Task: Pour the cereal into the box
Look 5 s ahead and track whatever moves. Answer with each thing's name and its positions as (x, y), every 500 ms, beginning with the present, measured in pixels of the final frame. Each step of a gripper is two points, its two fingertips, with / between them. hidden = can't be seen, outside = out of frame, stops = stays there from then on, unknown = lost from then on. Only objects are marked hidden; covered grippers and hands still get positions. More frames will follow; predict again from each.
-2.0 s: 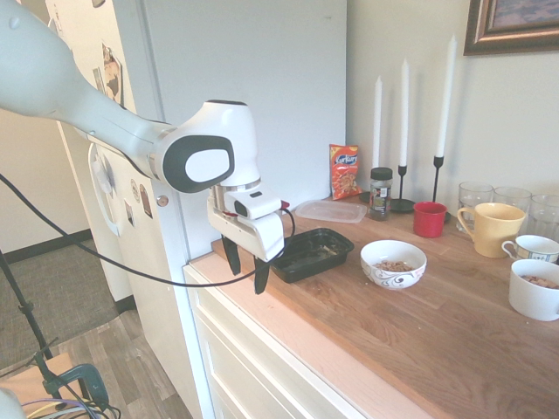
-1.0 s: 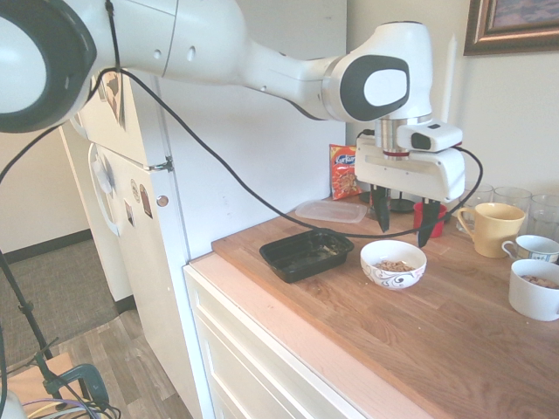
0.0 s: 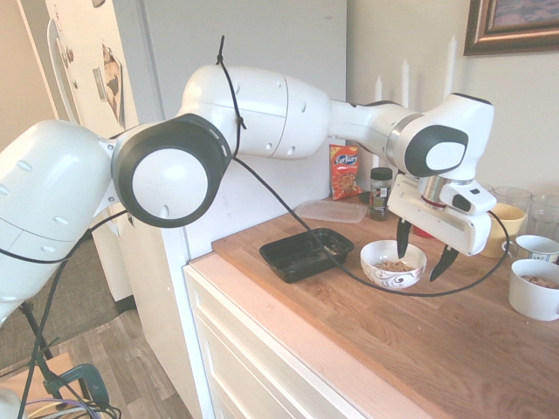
white patterned bowl: (393, 264) (393, 264) (393, 264) (393, 264) (394, 262) (396, 242) (398, 217) (355, 211) (346, 218) (338, 225) (334, 226)
cereal: (393, 267) (393, 267) (393, 267) (393, 267) (394, 266) (396, 248) (399, 224) (356, 219) (347, 227) (338, 235) (330, 240)
robot gripper: (400, 258)/(431, 281) (403, 265)/(425, 284) (405, 271)/(420, 286) (408, 278)/(415, 289) (409, 270)/(416, 280) (414, 246)/(421, 255) (419, 216)/(427, 226) (372, 209)/(382, 215) (360, 211)/(370, 216) (347, 214)/(359, 217) (340, 211)/(351, 212)

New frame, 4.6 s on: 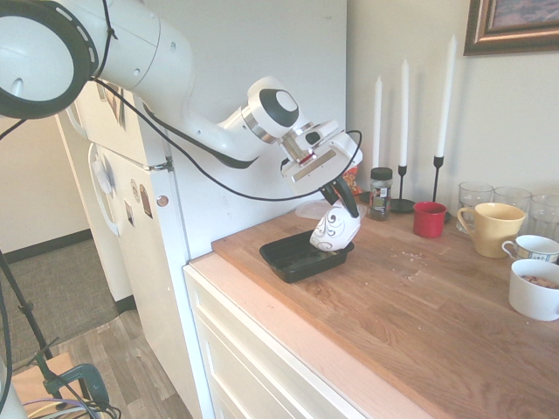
white patterned bowl: (336, 226) (333, 225) (334, 226) (337, 224) (340, 217) (340, 212) (340, 212) (339, 212) (342, 213) (345, 201) (364, 198)
cereal: (336, 237) (328, 241) (320, 249) (315, 255) stops
robot gripper: (345, 215)/(356, 217) (339, 210)/(350, 210) (337, 208)/(347, 207) (336, 205)/(348, 202) (337, 198)/(349, 193) (335, 193)/(347, 187) (334, 193)/(345, 185) (332, 193)/(342, 184) (335, 195)/(345, 186) (344, 184)/(355, 180) (371, 186)/(383, 188)

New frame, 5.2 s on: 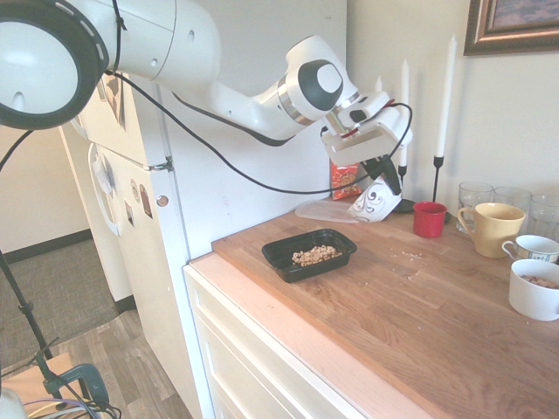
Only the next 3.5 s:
white patterned bowl: (376, 199) (391, 213) (404, 237) (410, 259) (421, 274) stops
robot gripper: (386, 190)/(398, 194) (412, 214)/(421, 223) (425, 247)/(431, 257) (427, 271)/(432, 282) (435, 289)/(439, 300) (436, 288)/(443, 301) (435, 276)/(453, 294) (422, 252)/(456, 271)

